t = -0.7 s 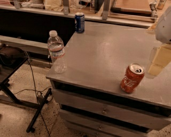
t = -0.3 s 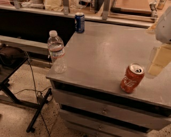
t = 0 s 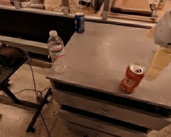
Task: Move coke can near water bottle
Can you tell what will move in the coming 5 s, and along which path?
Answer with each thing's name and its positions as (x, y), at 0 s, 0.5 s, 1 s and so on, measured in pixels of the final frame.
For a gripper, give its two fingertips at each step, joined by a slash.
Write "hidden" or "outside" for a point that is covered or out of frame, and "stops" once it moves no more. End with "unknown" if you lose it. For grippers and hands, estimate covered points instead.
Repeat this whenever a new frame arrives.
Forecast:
red Coca-Cola can: (133, 78) (133, 78) (133, 78) (132, 77) (131, 75) (130, 69) (126, 57) (109, 47) (94, 43) (83, 45) (81, 52)
robot gripper with yellow fingers: (149, 79)/(146, 35) (143, 85)/(138, 44) (139, 90)/(133, 51) (135, 90)/(129, 57) (130, 82)/(127, 66) (129, 76)/(127, 58) (125, 63)/(123, 46) (109, 53)/(106, 36) (94, 49)/(91, 33) (84, 50)/(81, 34) (81, 56)/(79, 40)

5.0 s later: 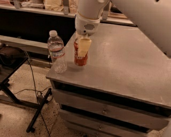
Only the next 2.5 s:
red Coca-Cola can: (81, 52) (80, 56) (80, 59) (81, 60) (82, 60) (80, 60)
robot gripper with yellow fingers: (81, 56)/(79, 40) (81, 61)/(78, 45) (82, 65)/(77, 44) (84, 69)/(76, 41) (85, 70)/(75, 38) (103, 69)/(91, 37)

